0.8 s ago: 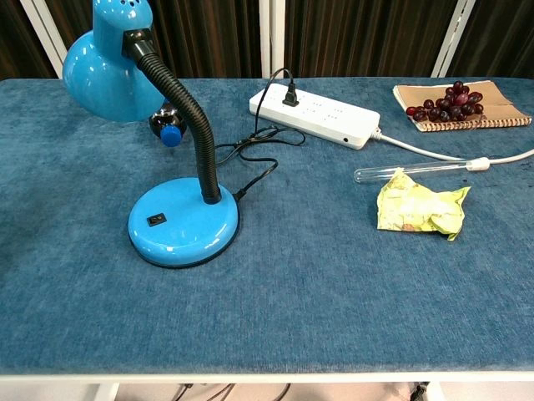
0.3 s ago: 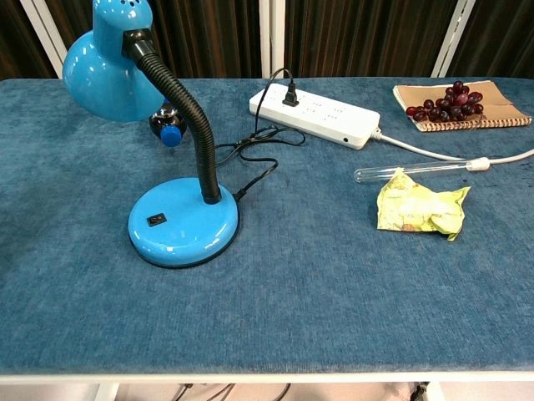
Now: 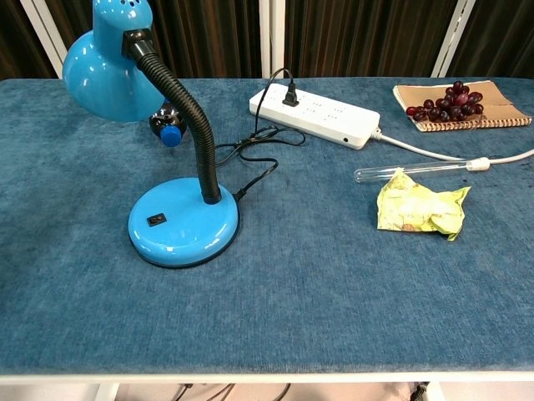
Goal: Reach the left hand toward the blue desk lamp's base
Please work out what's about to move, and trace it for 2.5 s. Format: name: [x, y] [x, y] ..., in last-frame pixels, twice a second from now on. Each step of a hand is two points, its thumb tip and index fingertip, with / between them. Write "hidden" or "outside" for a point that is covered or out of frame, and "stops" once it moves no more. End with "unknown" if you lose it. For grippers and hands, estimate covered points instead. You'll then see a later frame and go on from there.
left robot hand: outside [0, 213]/[60, 133] [63, 275]/[129, 201] [88, 279]/[149, 211] [94, 281]/[159, 219] [92, 269]/[143, 222]

